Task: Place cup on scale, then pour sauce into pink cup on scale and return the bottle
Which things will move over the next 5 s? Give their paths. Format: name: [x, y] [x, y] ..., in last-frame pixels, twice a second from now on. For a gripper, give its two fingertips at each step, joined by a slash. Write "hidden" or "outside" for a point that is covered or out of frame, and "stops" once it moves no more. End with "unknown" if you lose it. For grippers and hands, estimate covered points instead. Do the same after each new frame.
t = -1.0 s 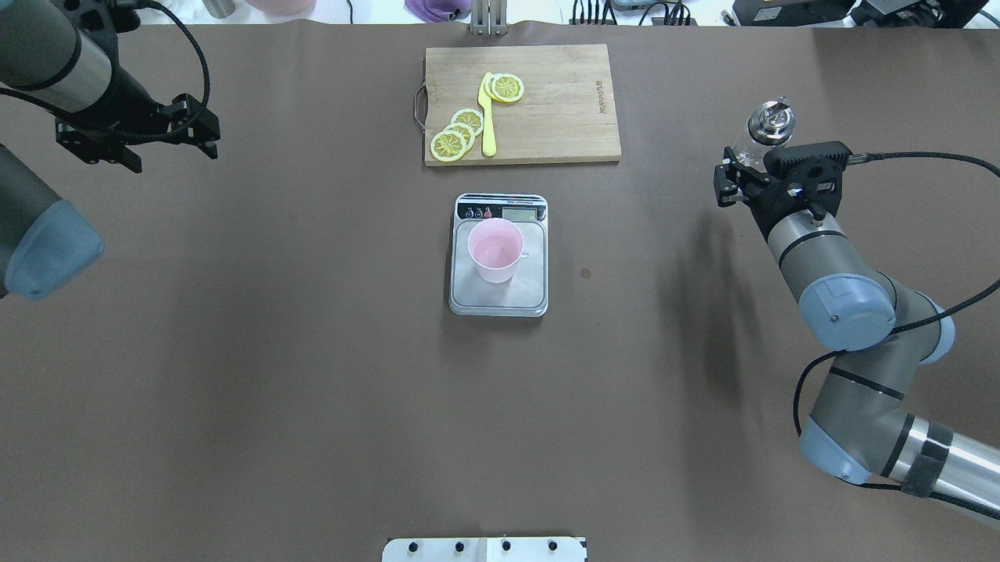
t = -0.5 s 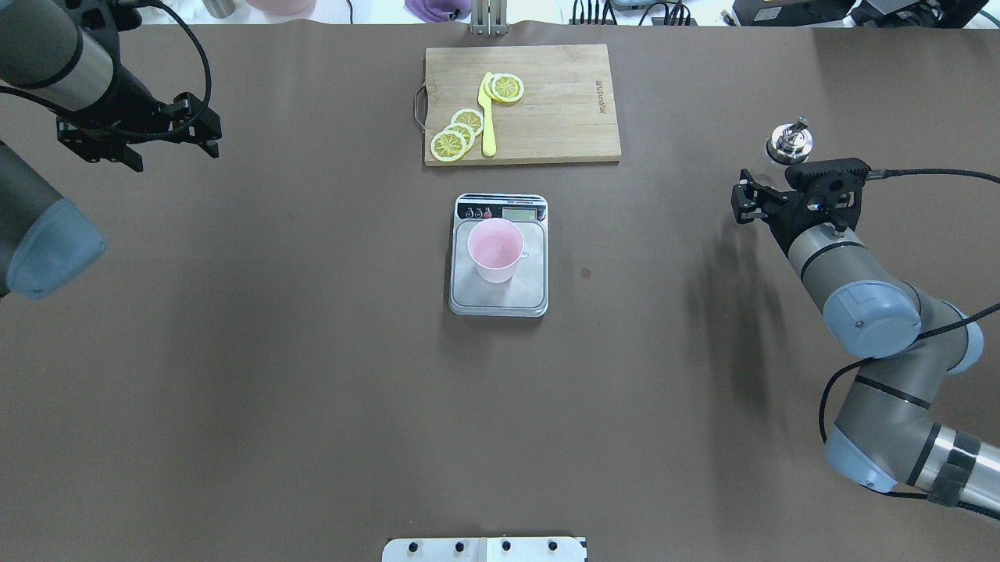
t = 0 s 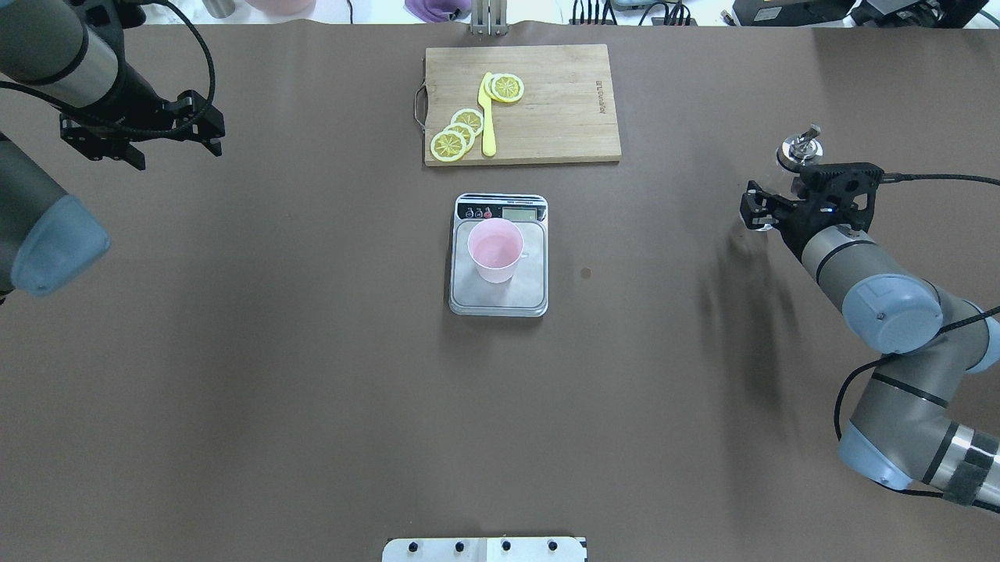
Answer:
robot's right gripper: [748, 187]/[788, 185] [749, 185]/[789, 185] [755, 186]/[795, 186] [754, 190]/[794, 189] [754, 193]/[794, 190] [753, 193]/[795, 189] [747, 195]/[803, 190] [756, 199]/[814, 194] [783, 211]/[843, 207] [810, 238]/[872, 235] [853, 232]/[916, 229]

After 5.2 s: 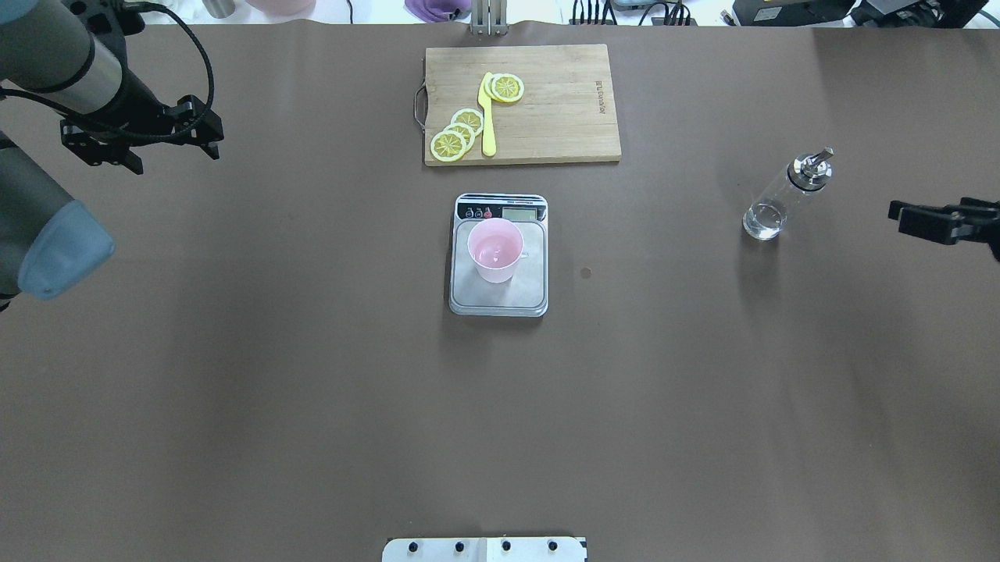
robot's left gripper: [142, 166]/[212, 153] [143, 161]/[214, 149] [98, 113]/[171, 110] outside/[20, 52] outside outside outside outside outside outside outside
robot's right gripper: [893, 206]/[958, 202] [970, 133]/outside [991, 88]/outside outside outside outside outside outside stops

